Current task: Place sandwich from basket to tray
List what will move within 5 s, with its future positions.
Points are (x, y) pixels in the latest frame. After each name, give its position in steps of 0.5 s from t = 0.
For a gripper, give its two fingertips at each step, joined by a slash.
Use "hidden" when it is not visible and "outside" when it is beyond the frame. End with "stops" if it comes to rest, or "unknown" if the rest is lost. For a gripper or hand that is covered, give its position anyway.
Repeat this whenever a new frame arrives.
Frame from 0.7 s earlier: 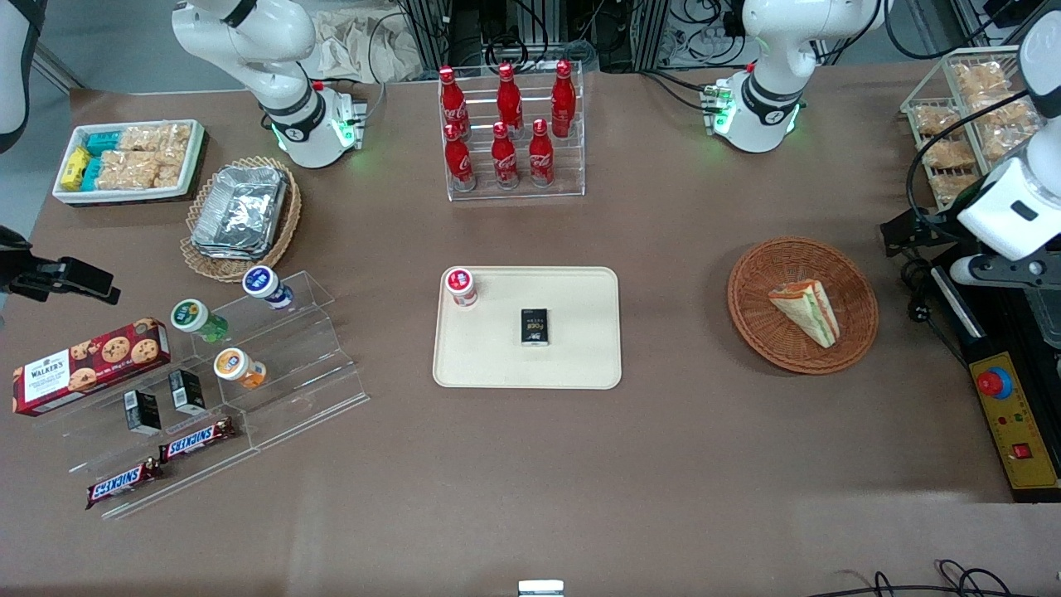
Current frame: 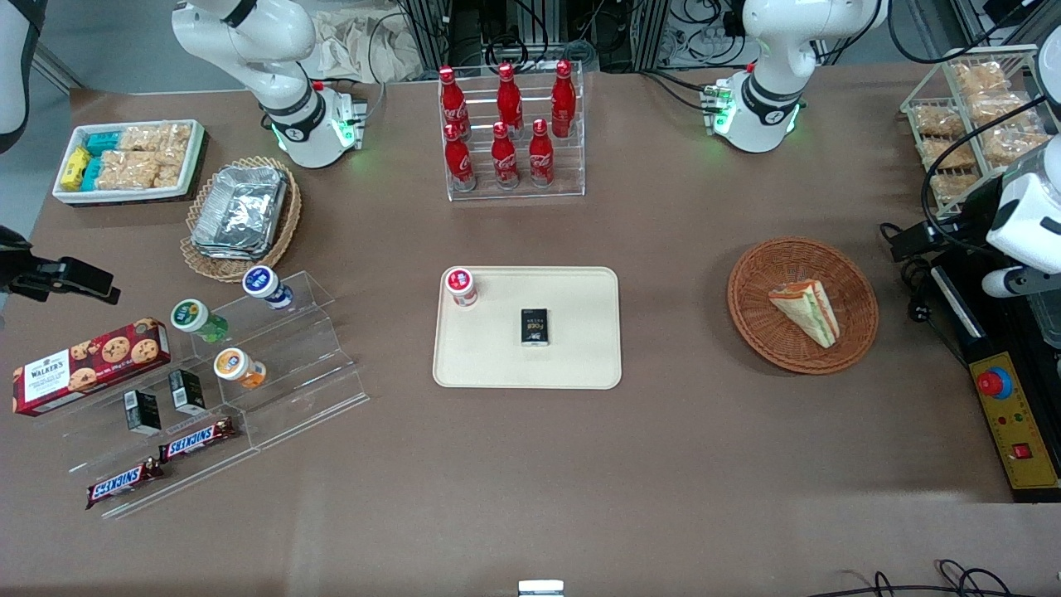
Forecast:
triangular sandwich: (807, 310) (807, 310) (807, 310) (807, 310) (807, 310) (823, 300) (853, 280) (803, 276) (724, 279) (638, 308) (606, 319)
gripper: (895, 256)/(957, 244) (857, 282)/(901, 257) (828, 300)/(858, 268) (813, 315)/(837, 281) (800, 317)/(822, 285) (804, 312)/(813, 299) (842, 281)/(849, 275) (864, 231)/(876, 227) (716, 252)/(728, 251) (630, 279)/(640, 279) (603, 297)/(612, 297)

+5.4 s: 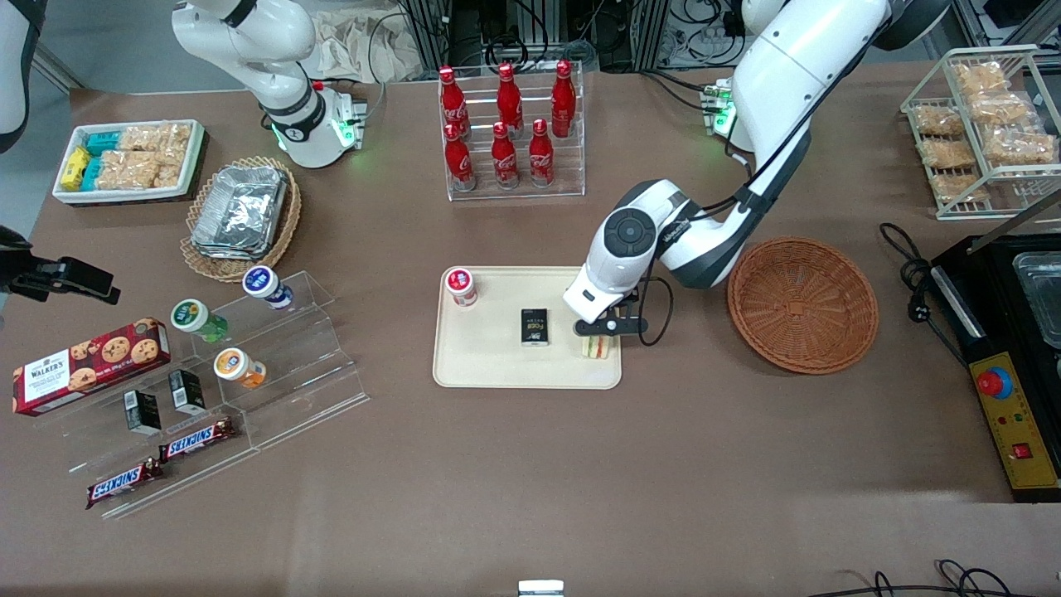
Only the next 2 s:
gripper: (592, 309)/(601, 308) (576, 325)/(605, 318) (608, 328)/(656, 306) (760, 320)/(817, 296) (824, 266)/(886, 257)

